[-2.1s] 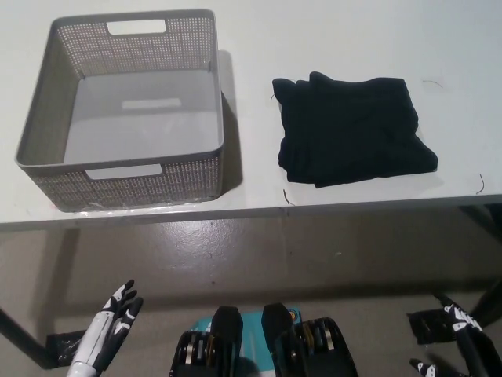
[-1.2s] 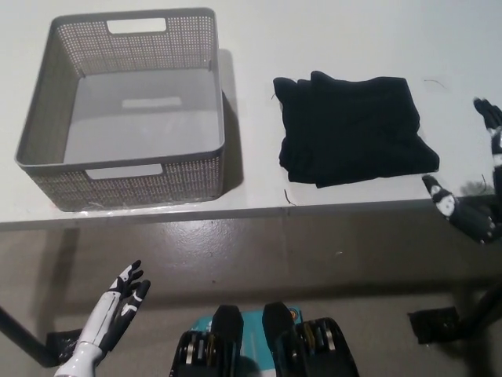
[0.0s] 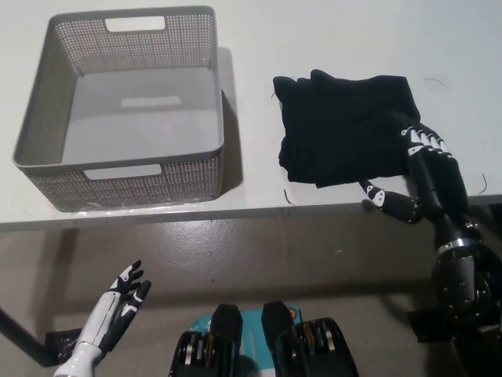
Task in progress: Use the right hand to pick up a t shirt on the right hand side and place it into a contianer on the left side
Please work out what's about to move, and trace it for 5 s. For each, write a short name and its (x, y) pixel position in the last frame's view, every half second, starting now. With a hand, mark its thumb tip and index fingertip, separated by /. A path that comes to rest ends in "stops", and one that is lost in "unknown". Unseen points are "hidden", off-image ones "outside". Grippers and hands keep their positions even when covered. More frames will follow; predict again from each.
black folded t-shirt: (351, 129) (351, 129) (351, 129) (351, 129) (351, 129) (351, 129) (353, 128) (356, 131) (355, 134) (328, 54) (260, 5)
left robot hand: (149, 282)/(140, 262) (151, 278)/(142, 258) (152, 275)/(144, 254) (154, 272)/(144, 251) (154, 271)/(144, 250) (155, 268)/(145, 247) (155, 265)/(146, 243) (155, 261)/(146, 239) (155, 258)/(146, 237) (156, 259)/(148, 237) (165, 262)/(156, 240)
right robot hand: (361, 179)/(391, 112) (347, 175)/(374, 105) (339, 174)/(368, 99) (342, 178)/(366, 112) (346, 183)/(369, 123) (348, 184)/(370, 124) (355, 176)/(374, 125) (368, 166)/(381, 130) (378, 148)/(390, 111) (372, 55)/(383, 38) (312, 1)/(323, 0)

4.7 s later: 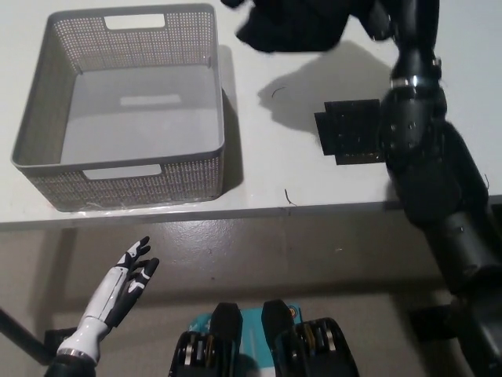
black folded t-shirt: (312, 3) (226, 6) (172, 37) (136, 75) (138, 103) (129, 98) (128, 101) (125, 101) stops
left robot hand: (157, 259)/(148, 237) (170, 264)/(161, 241) (187, 269)/(178, 245) (202, 272)/(193, 247) (206, 270)/(196, 245) (210, 269)/(200, 244) (209, 268)/(199, 243) (199, 270)/(190, 246) (176, 272)/(166, 251) (161, 272)/(153, 253) (158, 263)/(148, 244)
right robot hand: (363, 2)/(375, 0) (278, 0)/(289, 0) (208, 24)/(211, 5) (152, 52)/(149, 10) (138, 66)/(140, 13) (142, 70)/(145, 14) (161, 58)/(174, 0) (262, 74)/(276, 5) (371, 209)/(384, 125) (427, 324)/(444, 259) (424, 328)/(439, 267)

